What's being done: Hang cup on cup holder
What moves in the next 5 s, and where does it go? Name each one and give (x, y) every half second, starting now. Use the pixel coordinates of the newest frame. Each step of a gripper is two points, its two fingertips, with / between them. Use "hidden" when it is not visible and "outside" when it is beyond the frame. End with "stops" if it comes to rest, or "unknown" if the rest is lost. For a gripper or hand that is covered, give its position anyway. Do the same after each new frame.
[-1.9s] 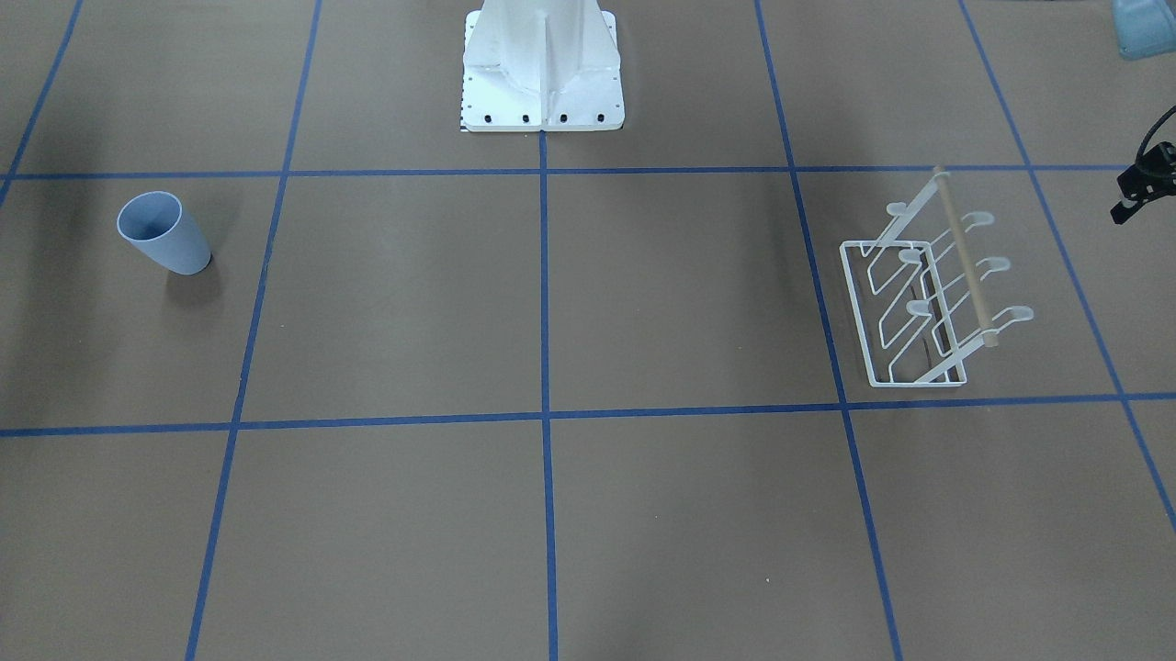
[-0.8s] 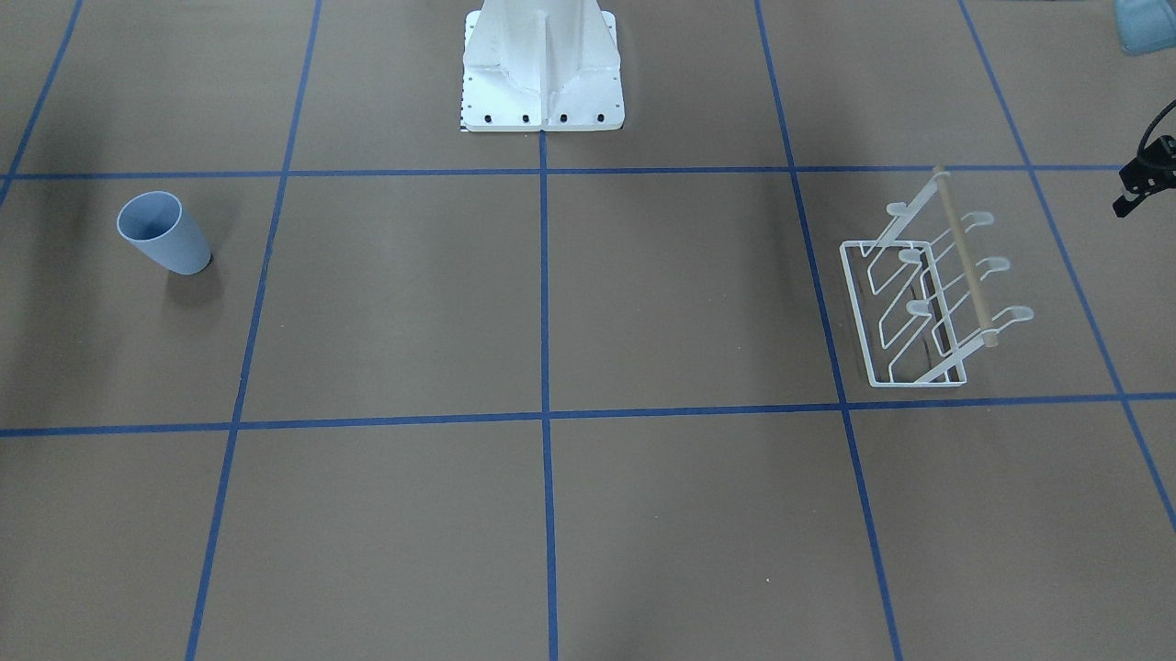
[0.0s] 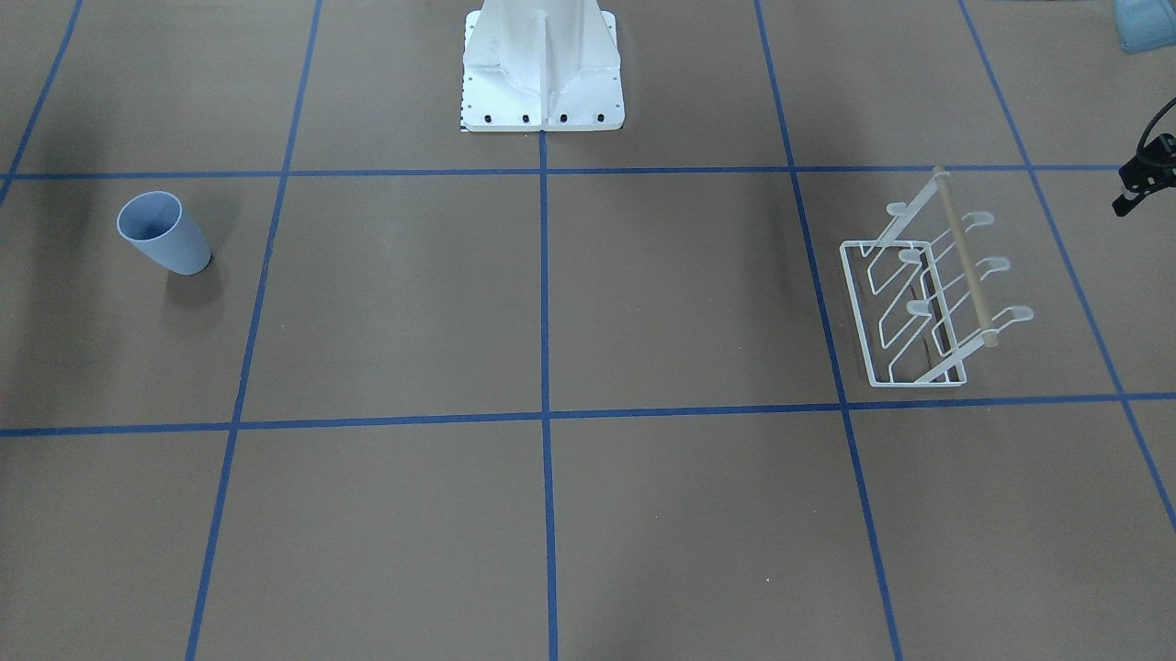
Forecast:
light blue cup: (167, 233) (167, 233) (167, 233) (167, 233) (167, 233) (167, 233) (167, 233) (186, 224) (213, 210) (240, 197) (295, 168)
robot's left gripper: outside/(1120, 213) outside/(1121, 214) outside/(1122, 214) outside/(1120, 217) outside/(1120, 217) outside/(1118, 216) outside/(1119, 215) outside/(1118, 215) outside/(1113, 215) (1095, 239)/(1039, 230) (982, 231)/(943, 213)
robot's right gripper: outside outside outside (69, 248)/outside (125, 219)/(61, 245) (141, 220)/(83, 246) (140, 231)/(101, 248) (130, 233)/(128, 234) (126, 213)/(124, 215) (191, 206)/(189, 207) (267, 176)/(265, 178)

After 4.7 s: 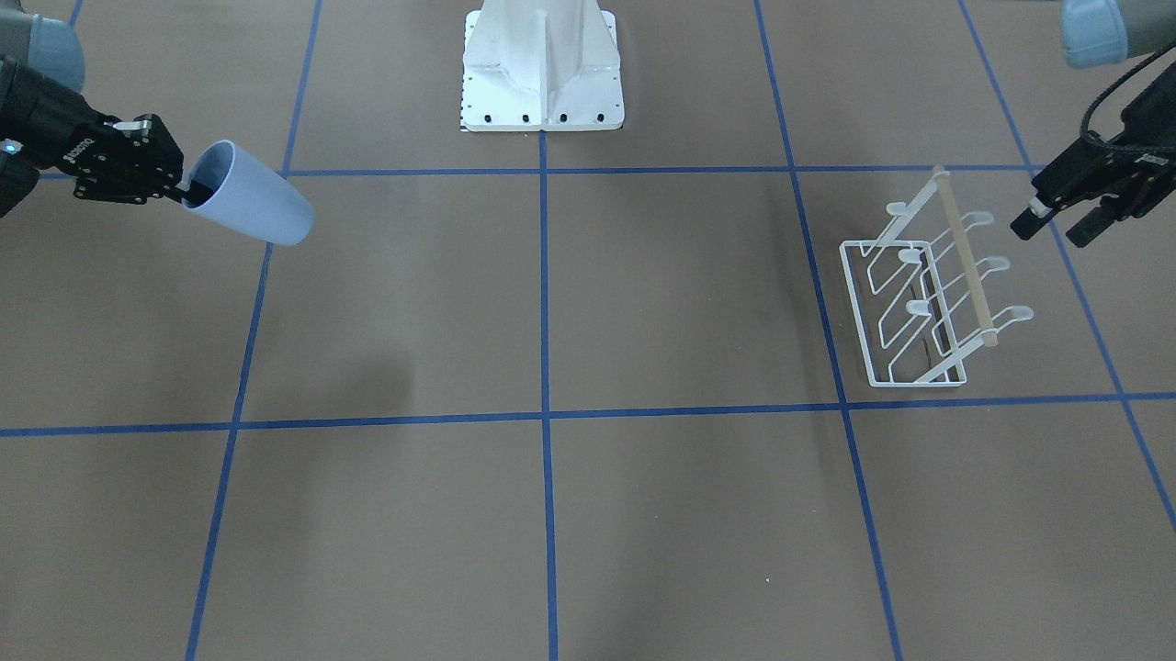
light blue cup: (248, 193) (317, 157) (385, 121) (443, 104) (493, 102) (538, 100) (536, 78) (536, 61) (541, 61) stops
robot's left gripper: (1061, 245)/(1011, 236) (940, 224)/(904, 202) (781, 204)/(745, 182) (709, 189)/(667, 165) (682, 185)/(655, 163) (612, 133)/(614, 91) (598, 108)/(606, 60) (596, 98)/(610, 50) (591, 92)/(610, 49) (578, 83)/(595, 41) (564, 86)/(579, 47)
robot's right gripper: (215, 198)/(213, 200) (289, 166)/(286, 168) (351, 125)/(349, 127) (414, 102)/(412, 104) (464, 111)/(463, 113) (499, 104)/(498, 106) (500, 84)/(499, 86) (494, 64)/(494, 66) (500, 56)/(499, 58) (505, 64)/(505, 66) (513, 60)/(513, 61)

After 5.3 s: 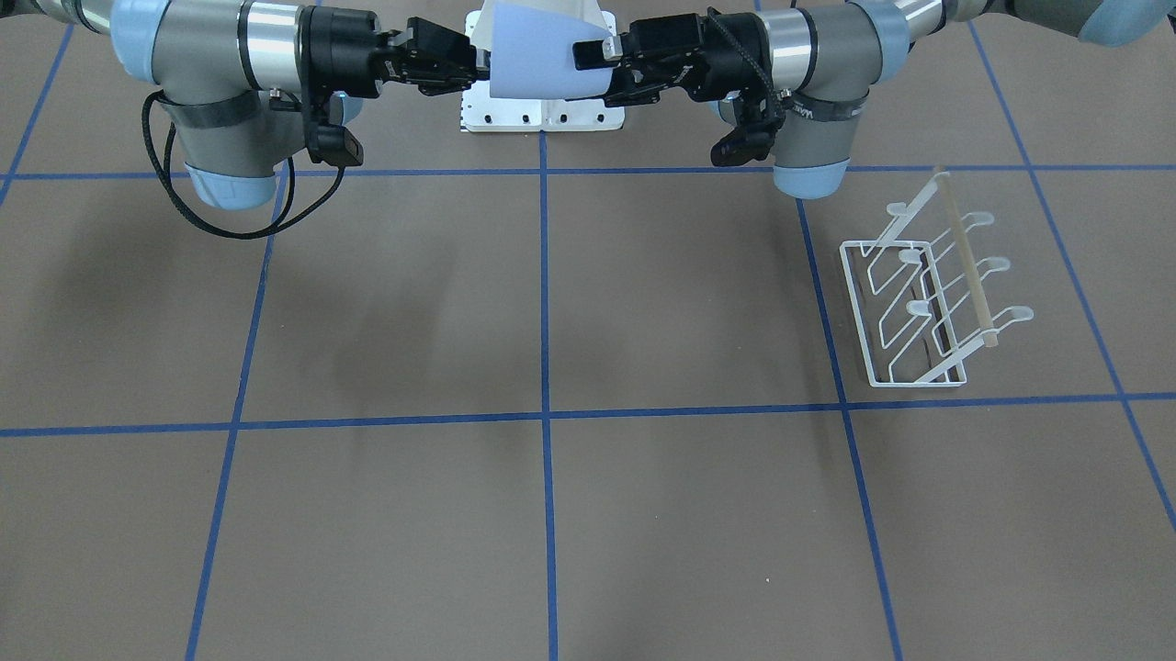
light blue cup: (548, 53) (574, 91) (600, 130) (652, 176) (779, 247) (878, 293) (926, 290) (963, 290) (940, 303) (923, 312) (907, 321)
robot's left gripper: (563, 87)/(577, 50) (562, 81)/(573, 50) (572, 93)/(583, 61) (677, 205)/(677, 172) (868, 280)/(847, 255) (976, 315)/(928, 301) (1006, 280)/(946, 276) (1003, 283)/(941, 282) (986, 296)/(927, 296) (967, 304)/(909, 304) (960, 320)/(904, 321)
robot's right gripper: (513, 59)/(513, 61) (512, 62)/(512, 68) (456, 45)/(464, 85) (352, 103)/(358, 159) (240, 216)/(221, 270) (121, 306)/(66, 346) (44, 350)/outside (9, 353)/outside outside (0, 343)/outside outside

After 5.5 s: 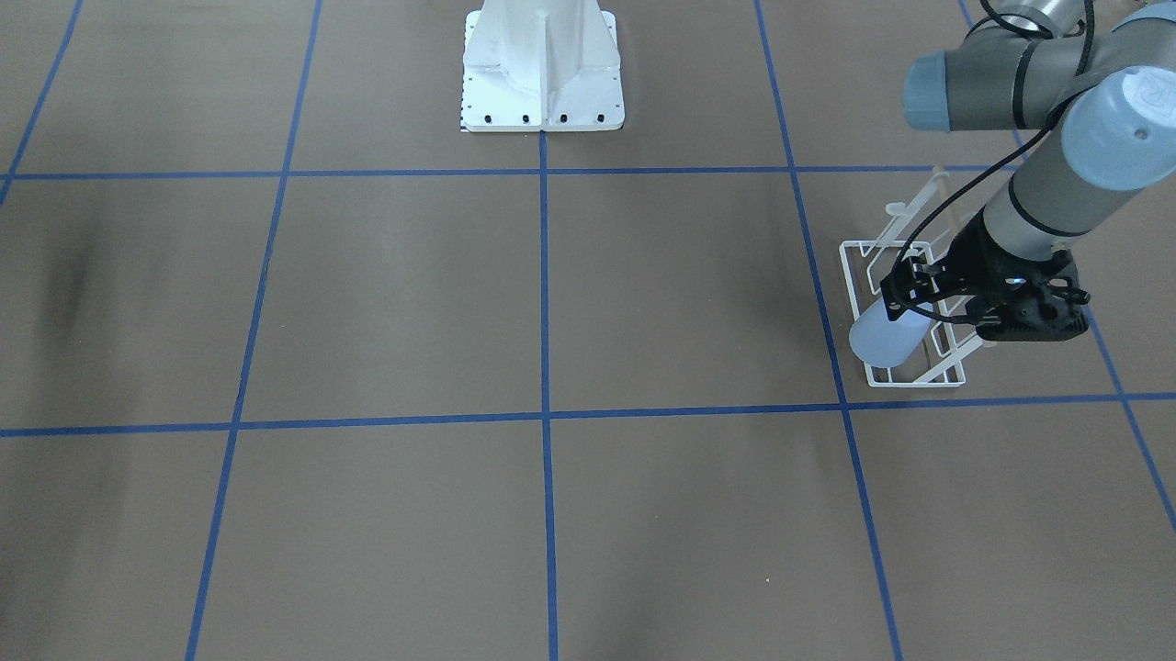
robot's left gripper: (966, 313)/(892, 311) (1018, 277)/(938, 270) (1162, 272)/(1074, 262) outside/(1129, 255) outside/(1125, 238) outside/(1113, 235) outside/(1117, 236) outside/(1120, 229) outside/(1116, 220) outside/(1125, 193) outside/(1132, 175)

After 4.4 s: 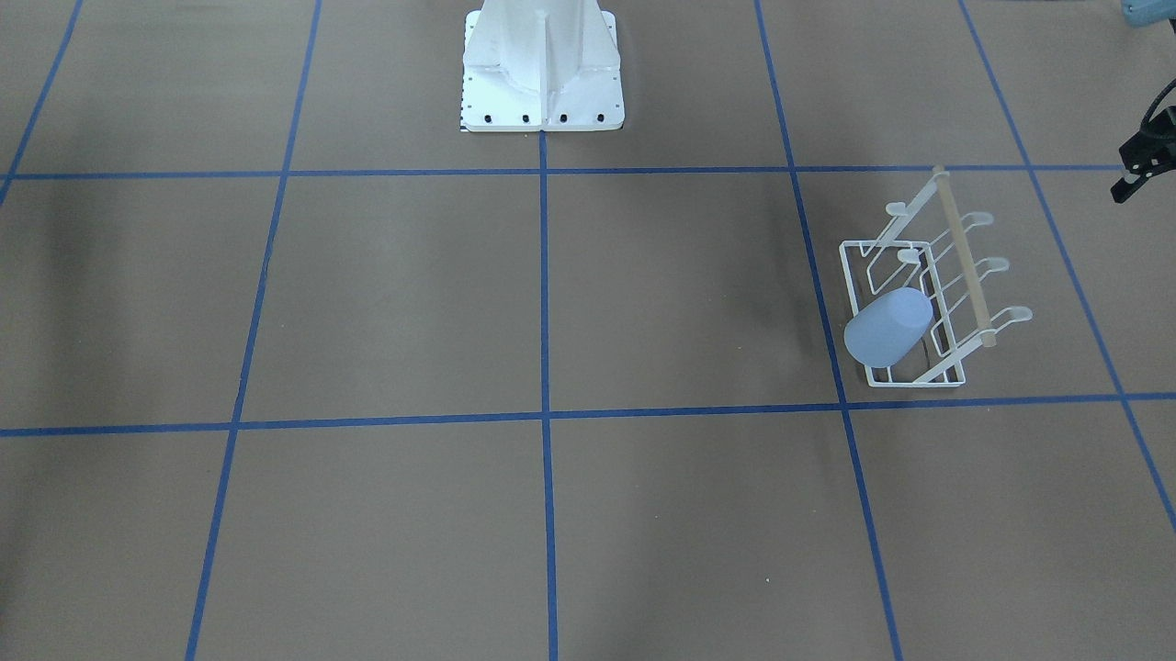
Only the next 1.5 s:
robot's left gripper: outside/(1119, 199) outside/(1133, 181) outside/(1124, 146) outside/(1117, 154)

